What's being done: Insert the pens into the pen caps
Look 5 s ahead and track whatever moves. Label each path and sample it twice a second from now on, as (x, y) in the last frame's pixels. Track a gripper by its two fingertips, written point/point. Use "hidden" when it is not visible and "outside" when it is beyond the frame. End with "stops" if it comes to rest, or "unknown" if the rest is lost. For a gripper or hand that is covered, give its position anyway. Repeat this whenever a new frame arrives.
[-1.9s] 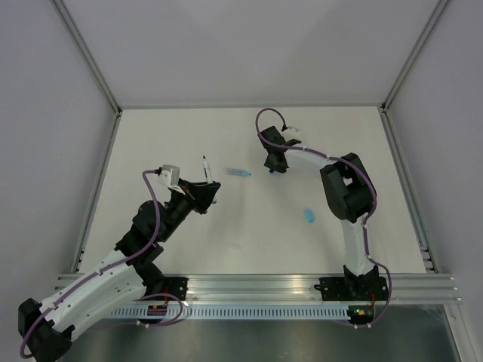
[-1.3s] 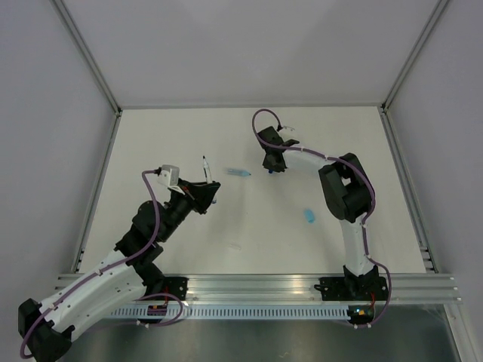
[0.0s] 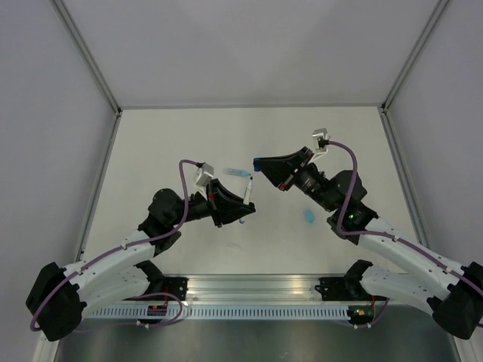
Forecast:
white marker pen: (246, 200) (245, 201) (244, 202) (242, 203) (238, 207) (236, 207) (236, 207) (237, 208) (237, 209) (237, 210) (238, 214)
dark blue pen cap: (257, 164) (253, 169) (250, 173) (245, 179) (242, 186) (240, 186) (239, 186) hidden hidden hidden hidden
robot's left gripper: (255, 205)/(255, 208) (252, 207)/(253, 209) (252, 207)/(252, 210) (250, 208)/(250, 210) (246, 210)/(247, 213) (246, 213)/(246, 215) (245, 210)/(245, 212) (247, 215)/(247, 218) (246, 215)/(246, 218) (247, 216)/(247, 219) (246, 220)/(246, 223)
robot's right gripper: (257, 160)/(258, 159) (254, 166)/(254, 165) (250, 168)/(251, 167) (244, 177)/(244, 175) (240, 183)/(241, 181) (242, 187)/(243, 185) (234, 195)/(245, 180) (226, 178)/(241, 162) (221, 182)/(232, 170) (215, 183)/(223, 173) (218, 184)/(219, 182)

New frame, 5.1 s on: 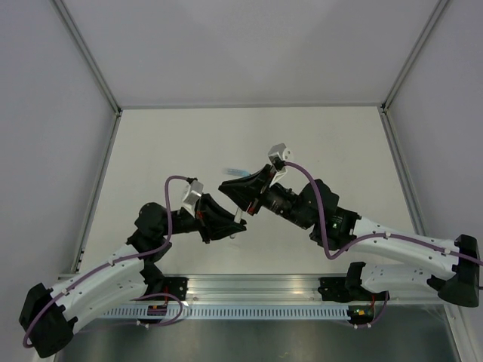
white marker pen: (239, 216) (244, 212) (247, 211) (249, 212) (251, 212) (251, 212) (247, 212) (244, 207) (259, 187) (271, 194) (277, 197)
robot's left gripper: (246, 221)/(246, 224) (250, 216)/(251, 219) (253, 212)/(253, 214) (259, 210)/(260, 212) (259, 212)/(259, 214) (256, 210)/(257, 212) (255, 206)/(256, 208) (252, 195)/(253, 201) (241, 181)/(251, 195) (208, 176)/(228, 181) (183, 174)/(205, 173)
robot's right gripper: (220, 186)/(222, 184) (227, 181)/(229, 180) (234, 181)/(236, 180) (243, 178)/(245, 178) (242, 181)/(244, 180) (245, 183)/(246, 183) (240, 183)/(241, 183) (237, 177)/(239, 176) (254, 152)/(256, 152) (268, 172)/(270, 172) (272, 175)/(273, 175)

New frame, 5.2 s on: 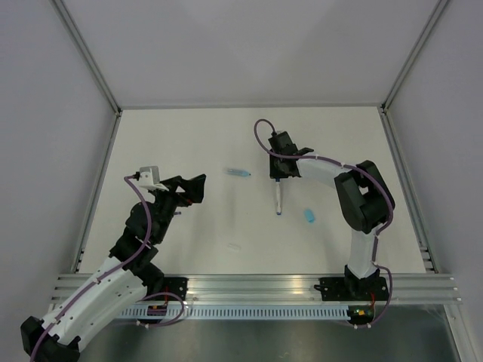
light blue highlighter: (237, 173) (237, 173) (237, 173) (237, 173) (237, 173) (237, 173) (237, 173) (237, 173) (238, 174) (237, 175) (235, 183)
robot's left gripper: (182, 175)/(203, 174) (181, 176)/(202, 174) (187, 181)/(209, 179) (203, 159)/(228, 159) (177, 158)/(200, 164) (223, 160)/(230, 179) (235, 157)/(235, 175) (236, 170)/(235, 184) (239, 172)/(239, 182) (240, 176)/(240, 180) (235, 185)/(236, 189)
robot's right gripper: (274, 175)/(276, 175) (275, 172)/(283, 172) (286, 149)/(296, 149) (282, 188)/(290, 188) (281, 183)/(289, 181) (289, 182)/(297, 179) (306, 175)/(315, 172) (306, 176)/(316, 173) (306, 176)/(316, 173) (305, 177)/(315, 174) (296, 179)/(307, 179)

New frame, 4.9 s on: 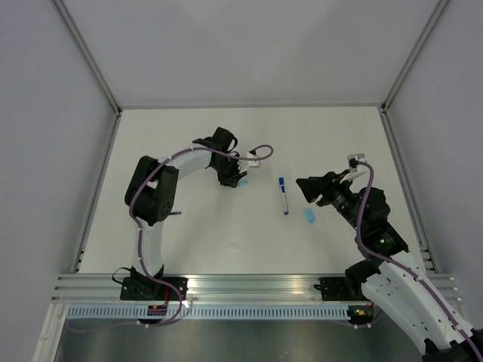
light blue highlighter: (235, 183) (234, 184) (245, 183) (252, 182) (254, 180) (255, 182) (264, 178) (267, 187) (264, 197) (263, 206) (268, 202)
robot's left gripper: (236, 183)/(236, 187) (236, 183)/(237, 187) (249, 183)/(251, 187) (255, 181)/(257, 184) (258, 182)/(260, 185) (256, 181)/(259, 187) (259, 175)/(264, 196) (259, 205)/(259, 221) (264, 224)/(259, 236) (262, 225)/(259, 232) (262, 224)/(259, 236)
robot's right gripper: (298, 179)/(308, 178) (284, 174)/(295, 178) (264, 168)/(274, 172) (258, 167)/(269, 171) (256, 170)/(263, 172) (256, 172)/(257, 173) (263, 164)/(265, 164) (260, 174)/(261, 173) (255, 184)/(256, 182) (253, 197)/(254, 195) (261, 187)/(262, 186)

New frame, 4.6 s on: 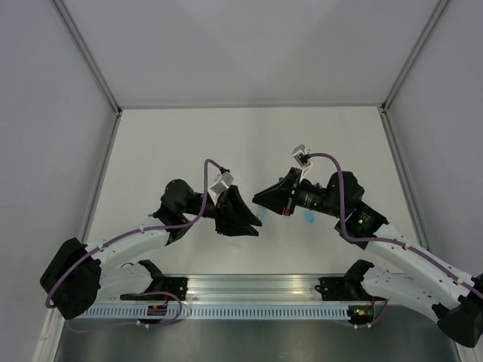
light blue highlighter: (263, 209) (269, 200) (264, 210) (260, 212) (258, 213) (256, 213) (254, 208) (253, 212) (249, 208) (242, 204) (241, 203)
robot's left gripper: (262, 224)/(259, 233) (262, 223)/(259, 236) (262, 219)/(260, 232) (264, 220)/(262, 229) (263, 226)/(263, 229) (263, 227)/(262, 229) (261, 220)/(261, 222) (259, 224)/(259, 225) (256, 218)/(256, 220) (250, 212)/(251, 214) (249, 211)/(249, 213)
robot's right gripper: (254, 198)/(254, 196) (261, 187)/(262, 185) (256, 199)/(257, 197) (253, 198)/(254, 197) (250, 203)/(251, 202) (247, 204)/(248, 202) (260, 181)/(273, 173) (285, 169)/(306, 167) (298, 208)/(313, 207) (301, 215)/(315, 213) (304, 218)/(314, 216)

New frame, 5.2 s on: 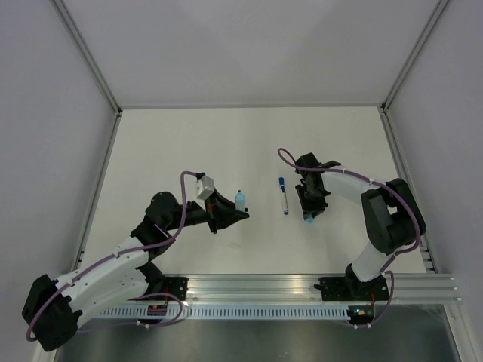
light blue highlighter: (240, 203) (241, 200) (244, 198) (243, 198) hidden hidden hidden hidden (239, 204) (243, 217) (239, 223)
light blue highlighter cap: (309, 216) (302, 187) (260, 160) (245, 168) (238, 175) (238, 178) (236, 181) (235, 184) (237, 191) (244, 206) hidden
robot's left gripper: (248, 211)/(249, 213) (248, 209)/(249, 211) (250, 208)/(251, 209) (251, 207)/(251, 209) (250, 206)/(251, 208) (248, 205)/(249, 206) (247, 204)/(248, 206) (244, 207)/(245, 209) (247, 211)/(247, 213) (252, 228)/(252, 230) (250, 233)/(249, 236)
robot's right gripper: (307, 218)/(312, 217) (301, 192)/(306, 192) (255, 158)/(261, 158) (237, 168)/(243, 167) (234, 173)/(240, 172) (235, 177)/(242, 175) (235, 178)/(242, 176) (232, 186)/(240, 184) (239, 198)/(260, 187) (238, 206)/(256, 188) (228, 207)/(241, 190)

